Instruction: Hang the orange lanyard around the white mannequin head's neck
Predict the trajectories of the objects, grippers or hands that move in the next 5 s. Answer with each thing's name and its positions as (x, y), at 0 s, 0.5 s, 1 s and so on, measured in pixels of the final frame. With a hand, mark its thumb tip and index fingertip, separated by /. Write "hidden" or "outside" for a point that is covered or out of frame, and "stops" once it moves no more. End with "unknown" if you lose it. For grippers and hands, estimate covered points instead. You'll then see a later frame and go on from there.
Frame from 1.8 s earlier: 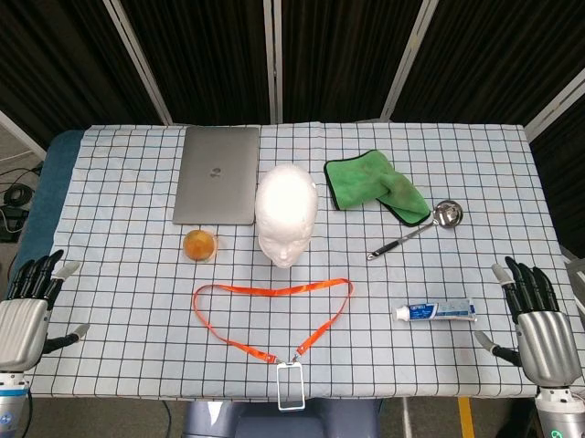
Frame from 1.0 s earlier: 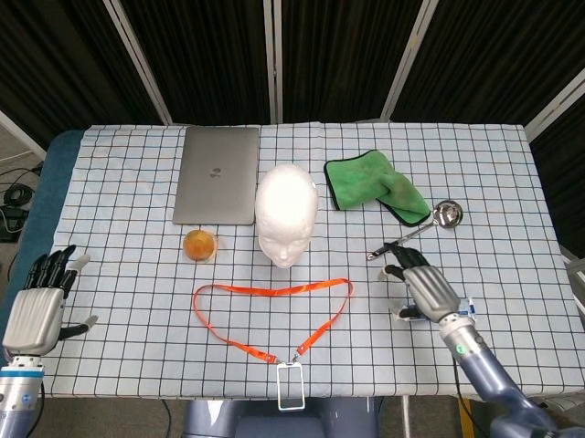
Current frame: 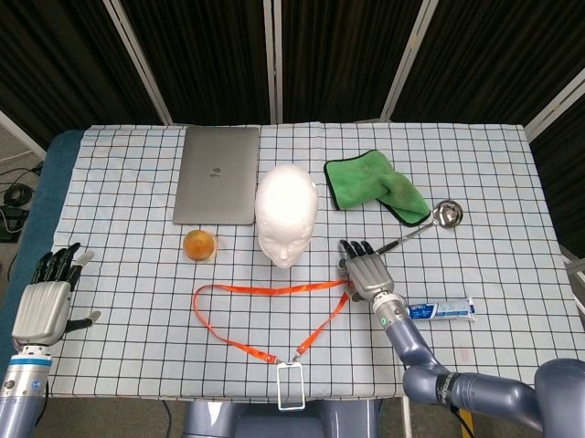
orange lanyard with badge holder: (277, 328) (277, 328) (277, 329) (278, 331) (279, 331) (279, 331) (279, 332) (280, 334) (278, 324) (283, 273) (285, 247)
left robot hand: (100, 313)/(92, 253) (102, 314)/(96, 253) (124, 307)/(126, 257) (180, 297)/(187, 267) (215, 291)/(223, 275) (218, 289)/(222, 282) (220, 290)/(222, 285) (220, 288)/(223, 283) (211, 275)/(214, 270) (203, 248)/(205, 242) (207, 217)/(209, 211)
right robot hand: (346, 289)/(344, 276) (345, 289)/(343, 279) (345, 292)/(343, 285) (348, 299)/(345, 291) (351, 302)/(347, 295) (352, 303)/(348, 296) (352, 304)/(348, 298) (351, 305)/(348, 298) (340, 291)/(336, 285) (341, 262)/(338, 256) (346, 217)/(344, 210)

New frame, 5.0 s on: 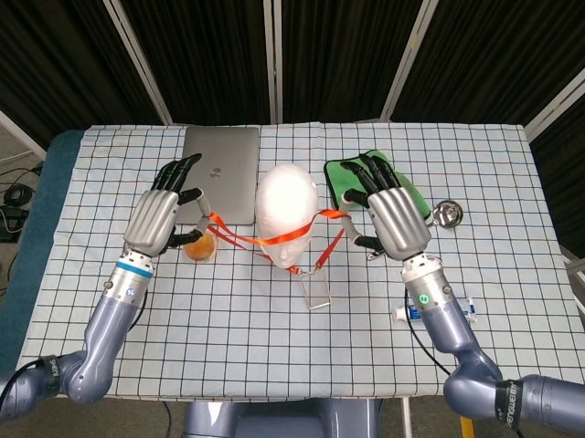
orange lanyard with badge holder: (284, 250) (290, 212) (289, 223) (289, 229) (289, 228) (289, 228) (289, 228) (289, 228) (289, 228) (288, 242) (292, 259)
left robot hand: (207, 219)/(208, 214) (214, 196)/(217, 181) (217, 194)/(213, 147) (214, 195)/(207, 126) (179, 213)/(173, 143) (130, 256)/(121, 190) (118, 291)/(107, 227) (117, 291)/(107, 227) (120, 292)/(112, 227) (122, 292)/(115, 228) (123, 293)/(117, 229)
right robot hand: (346, 220)/(344, 213) (346, 176)/(346, 167) (357, 172)/(363, 128) (375, 168)/(383, 108) (416, 191)/(412, 144) (425, 249)/(406, 213) (370, 287)/(344, 260) (344, 286)/(317, 263) (344, 283)/(320, 266) (348, 310)/(325, 297) (353, 340)/(330, 331)

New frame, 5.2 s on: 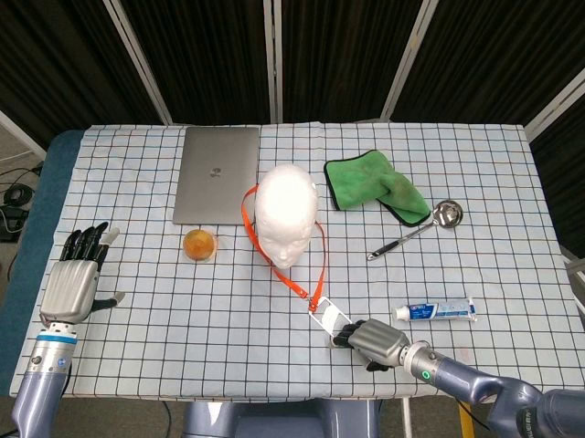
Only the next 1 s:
left robot hand: (123, 294)/(118, 230) (125, 295)/(120, 231) (115, 308)/(108, 243)
right robot hand: (356, 352)/(332, 344) (361, 353)/(331, 342) (405, 345)/(380, 284)

